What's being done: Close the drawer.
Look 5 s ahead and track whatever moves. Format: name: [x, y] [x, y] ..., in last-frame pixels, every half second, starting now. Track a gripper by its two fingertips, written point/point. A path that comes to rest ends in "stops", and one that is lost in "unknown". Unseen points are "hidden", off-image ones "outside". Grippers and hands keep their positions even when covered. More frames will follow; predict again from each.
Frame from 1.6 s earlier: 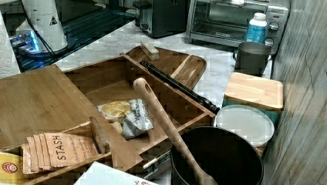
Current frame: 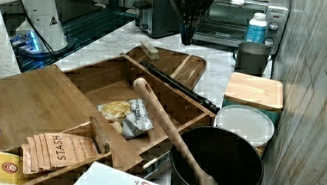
wooden drawer with black handle: [138, 106] [138, 106] [138, 106] [137, 107] [135, 107] [123, 113] [110, 119] [98, 124] [87, 129] [76, 134] [74, 135]
black robot gripper: [184, 43]/[188, 45] [182, 60]/[185, 62] [189, 70]/[192, 72] [186, 80]/[189, 82] [177, 88]/[181, 90] [166, 92]/[170, 94] [155, 96]/[158, 98] [143, 101]/[147, 103] [132, 107]/[136, 110] [121, 113]/[125, 116] [119, 114]/[123, 117]

